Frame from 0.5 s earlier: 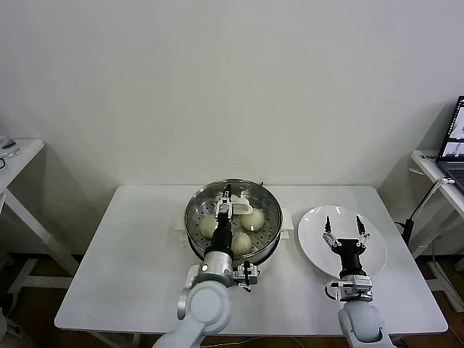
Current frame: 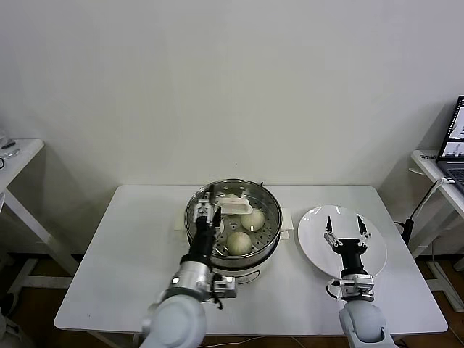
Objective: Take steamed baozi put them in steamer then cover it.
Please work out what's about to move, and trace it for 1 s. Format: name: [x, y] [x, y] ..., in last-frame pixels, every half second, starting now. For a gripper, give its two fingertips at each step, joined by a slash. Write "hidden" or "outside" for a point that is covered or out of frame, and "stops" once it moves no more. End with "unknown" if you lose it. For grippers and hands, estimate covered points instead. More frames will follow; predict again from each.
robot's left gripper: [213, 185]/[221, 208] [166, 178]/[193, 196] [137, 197]/[168, 206]
robot's right gripper: [361, 218]/[331, 217] [364, 223]/[335, 220] [362, 230]/[333, 227]

